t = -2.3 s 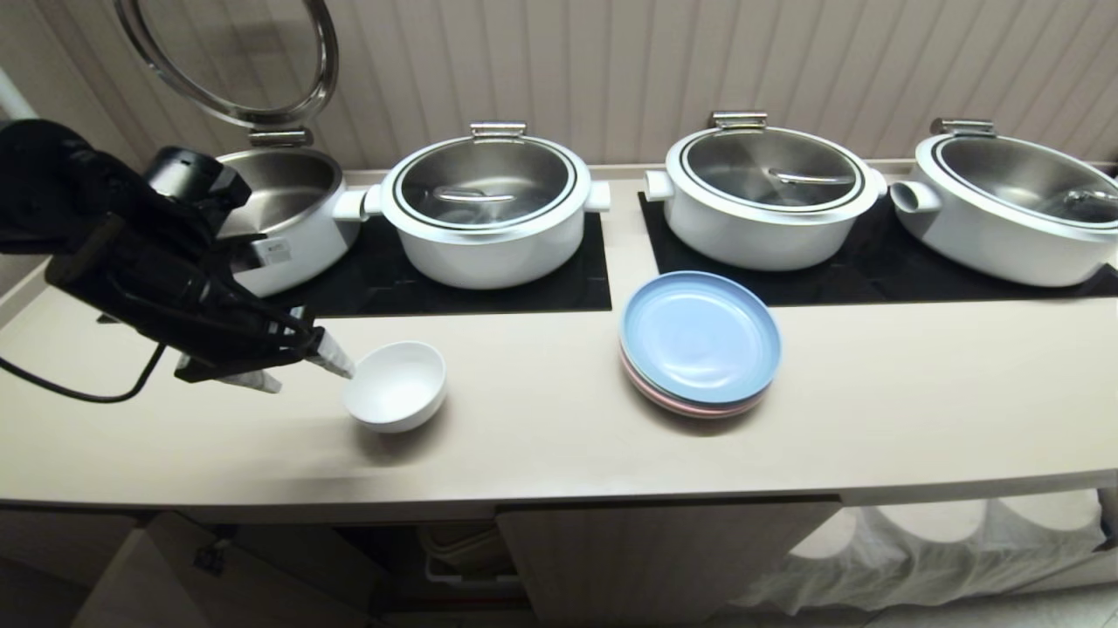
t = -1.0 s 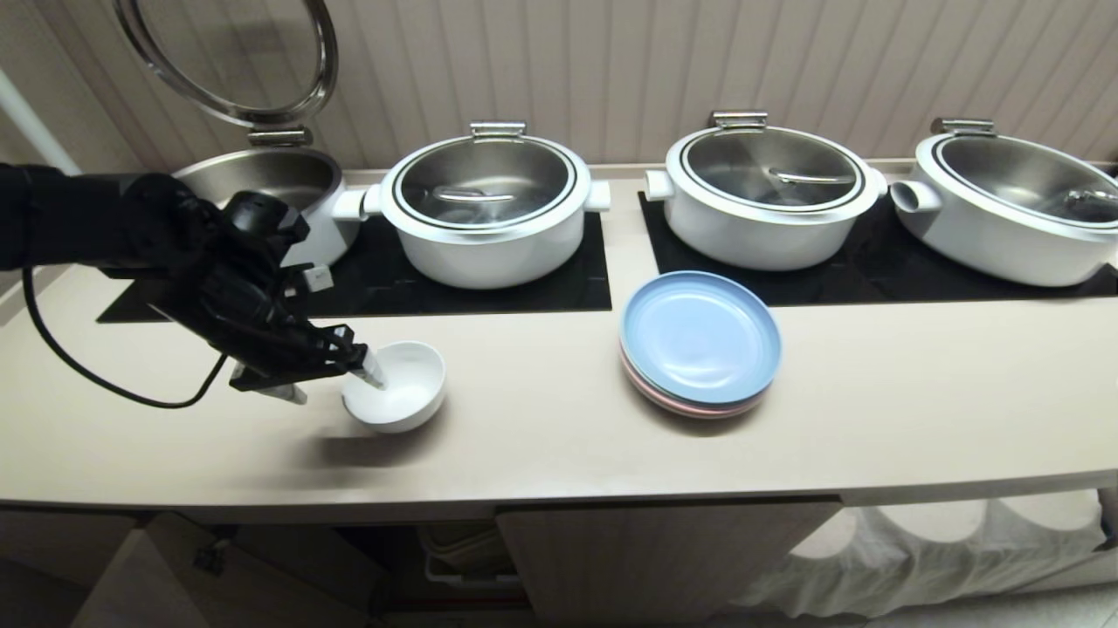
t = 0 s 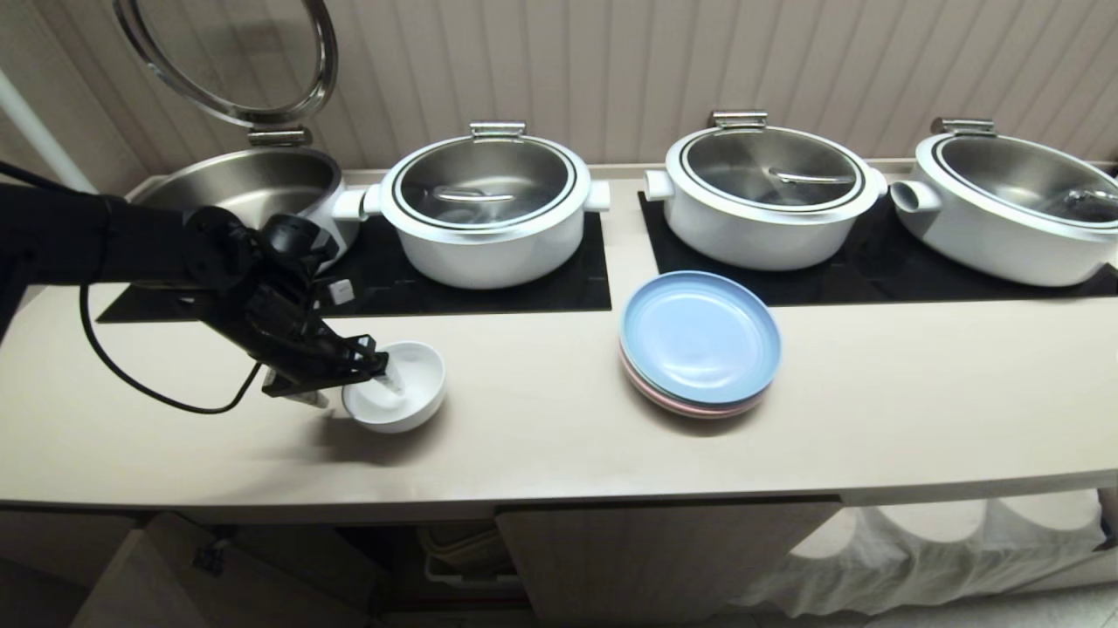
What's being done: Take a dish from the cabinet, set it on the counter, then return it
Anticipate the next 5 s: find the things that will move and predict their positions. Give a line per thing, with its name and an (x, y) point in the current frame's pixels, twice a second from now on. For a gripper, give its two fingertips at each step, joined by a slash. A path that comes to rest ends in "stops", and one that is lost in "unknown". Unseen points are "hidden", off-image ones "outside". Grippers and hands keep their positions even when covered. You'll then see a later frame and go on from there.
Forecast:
white bowl: (395, 386) (394, 385) (390, 381) (388, 384) (369, 418) (349, 451) (318, 490) (279, 536) (248, 597) (228, 615) (210, 624)
robot's left gripper: (316, 403)/(398, 390) (331, 402)/(384, 394) (350, 399)/(360, 398) (347, 402)/(357, 400) (332, 420)/(341, 418) (298, 469)/(309, 466) (262, 514)/(274, 510) (217, 571)/(230, 565) outside outside outside

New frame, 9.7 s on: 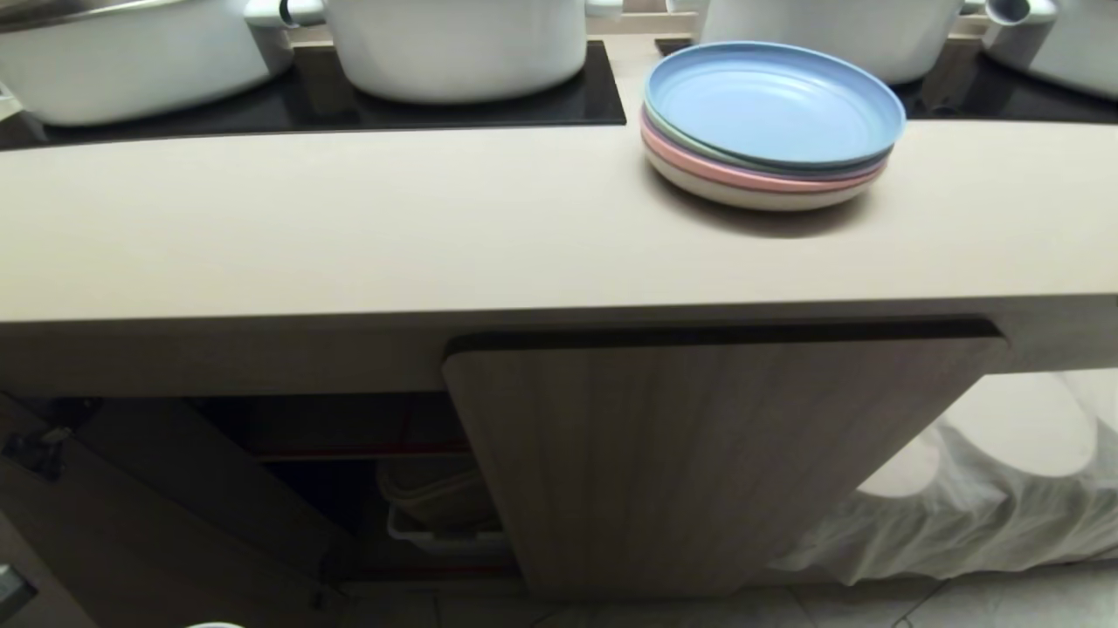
white bowl: (215, 626) (216, 626) (220, 626) (220, 626) (218, 626) (220, 618) (240, 587) (264, 554) (278, 530) (288, 506) (299, 483)
robot's left gripper: outside outside outside outside outside outside outside (217, 607)/(228, 596) (229, 580)/(239, 570) (244, 555)/(254, 545) (259, 519)/(268, 510)

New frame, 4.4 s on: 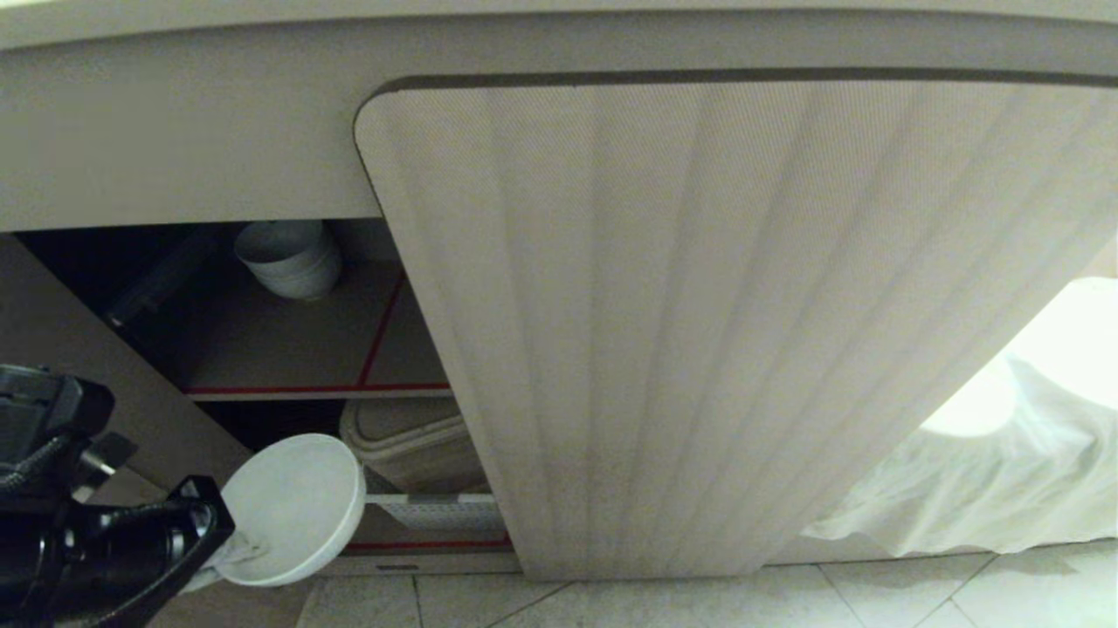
white bowl: (286, 511) (297, 487) (307, 464) (316, 440) (320, 424) (324, 408) (330, 403) (339, 397) (346, 387) (350, 384) (354, 379)
robot's left gripper: (241, 563)/(251, 553) (257, 521)/(266, 511) (275, 494)/(284, 485) (279, 484)/(288, 476) (280, 469)/(288, 460) (289, 453)/(297, 444) (296, 448)/(303, 440) (304, 438)/(312, 430) (311, 429)/(318, 421) (317, 427)/(324, 419) (323, 420)/(330, 413)

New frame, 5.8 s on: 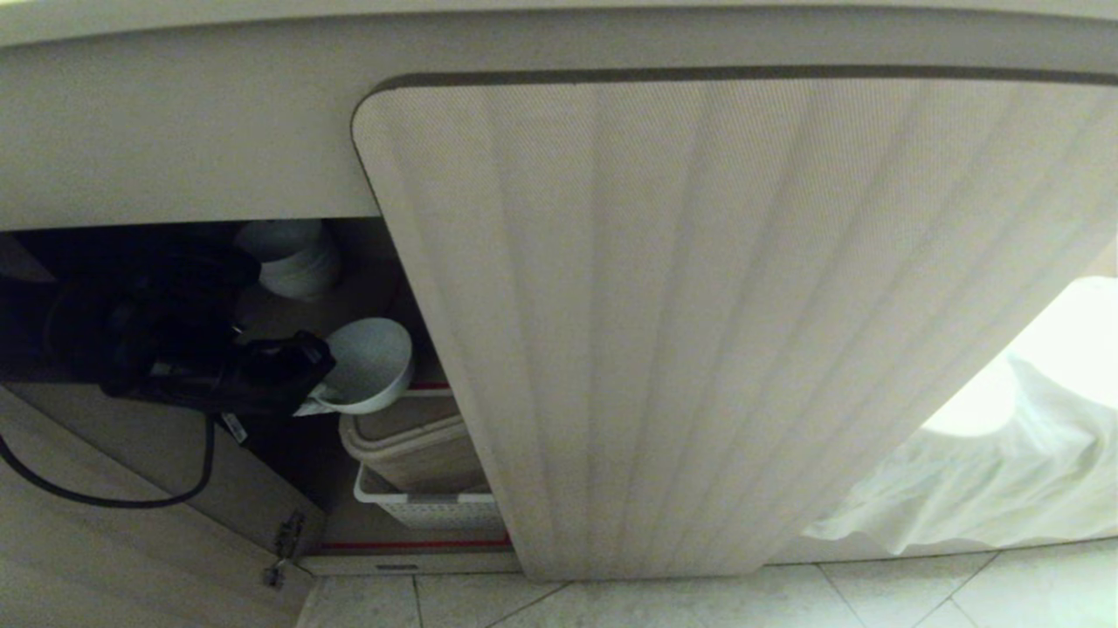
white bowl: (362, 366) (365, 357) (356, 351) (358, 341) (360, 337) (362, 335) stops
robot's left gripper: (332, 404)/(338, 397) (336, 394)/(343, 388) (328, 387)/(334, 380) (330, 378)/(335, 372) (332, 373)/(338, 366) (335, 370)/(341, 364) stops

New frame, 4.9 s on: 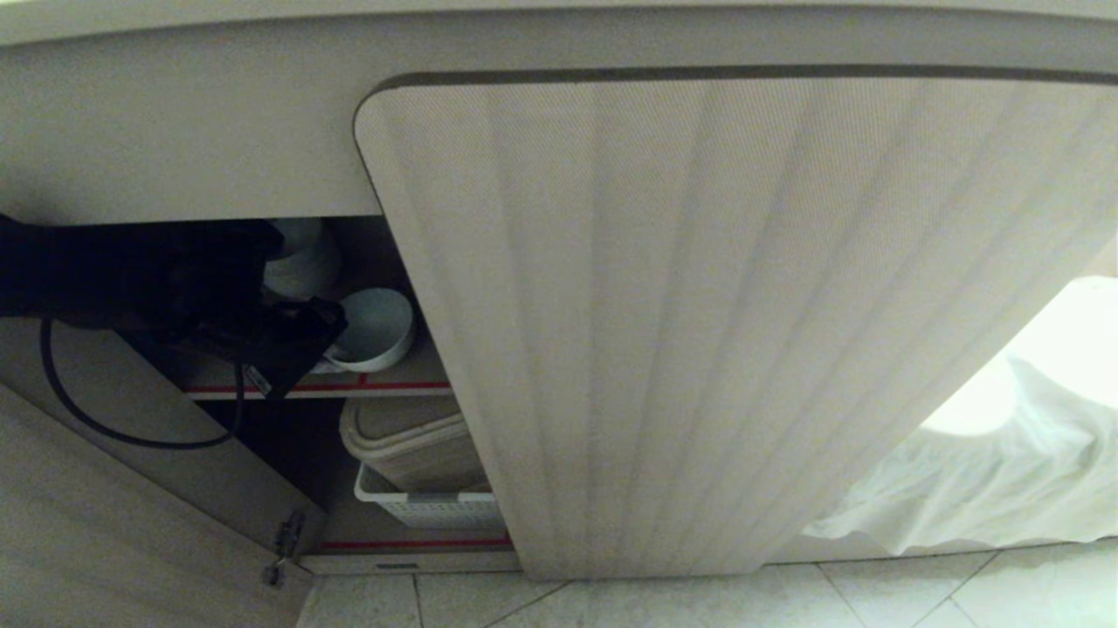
robot's left gripper: (340, 365)/(346, 359) (341, 362)/(347, 356) (342, 363)/(348, 357) (331, 375)/(358, 346) (321, 384)/(365, 335) (315, 379)/(363, 323) (313, 381)/(363, 321) stops

